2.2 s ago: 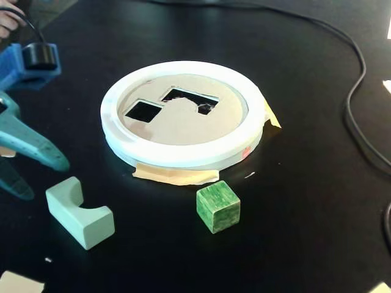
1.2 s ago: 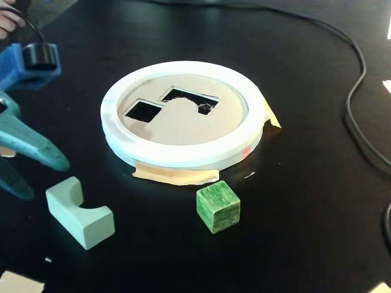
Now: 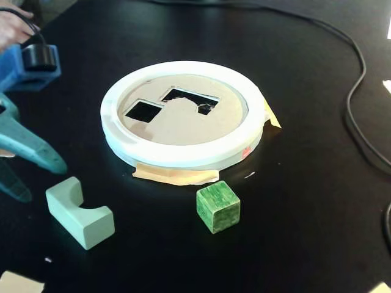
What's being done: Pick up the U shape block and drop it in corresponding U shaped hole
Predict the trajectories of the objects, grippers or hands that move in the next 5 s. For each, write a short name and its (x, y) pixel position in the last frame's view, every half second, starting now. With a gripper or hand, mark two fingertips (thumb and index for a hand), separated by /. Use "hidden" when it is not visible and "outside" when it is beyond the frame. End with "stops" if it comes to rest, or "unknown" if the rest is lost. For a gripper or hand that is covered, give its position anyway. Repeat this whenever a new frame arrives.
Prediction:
mint green U-shaped block: (79, 214) (79, 214) (79, 214) (79, 214) (79, 214) (79, 214) (79, 214) (72, 213) (60, 212) (80, 181) (114, 87)
gripper: (31, 174)/outside (31, 175)/outside (37, 146)/outside (47, 114)/outside (63, 154)/outside (65, 179)/outside (65, 191)/outside (66, 210)/(21, 220) (66, 208)/(66, 208) (91, 190)/(91, 190) (130, 67)/(130, 67)

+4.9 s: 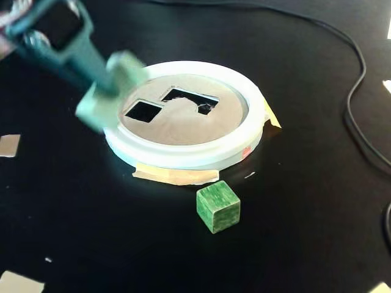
mint green U-shaped block: (112, 92) (122, 68) (138, 71) (154, 74) (167, 80) (181, 86) (194, 92) (195, 90) (186, 91) (187, 93) (190, 92)
gripper: (125, 93)/(125, 93) (127, 73)/(127, 73) (134, 88)/(134, 88) (160, 89)/(160, 89) (178, 83)/(178, 83) (181, 95)/(181, 95) (194, 95)/(194, 95) (192, 95)/(192, 95) (181, 95)/(181, 95) (185, 97)/(185, 96) (200, 90)/(203, 70)

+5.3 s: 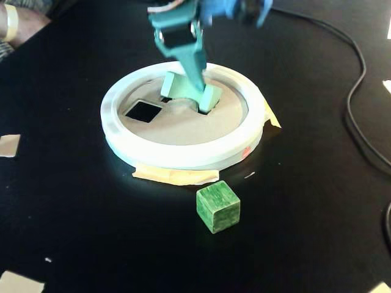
human hand: (42, 16)/(51, 21) (46, 21)/(43, 27) (49, 22)/(43, 27) (48, 23)/(42, 27) (49, 23)/(43, 27) (50, 22)/(43, 27) stops
gripper: (204, 77)/(203, 52) (174, 47)/(165, 26) (174, 46)/(158, 29) (186, 38)/(157, 32) (204, 27)/(161, 45) (195, 23)/(106, 67) (193, 47)/(104, 88) (200, 73)/(112, 110) (206, 63)/(123, 107) (205, 68)/(121, 108) (201, 82)/(113, 114)

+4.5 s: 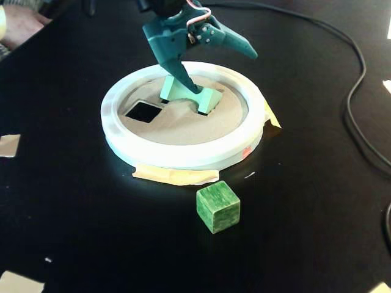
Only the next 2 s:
gripper: (205, 68)/(121, 108) (201, 82)/(113, 114) (187, 84)/(93, 107) (167, 45)/(57, 64) (58, 35)/outside

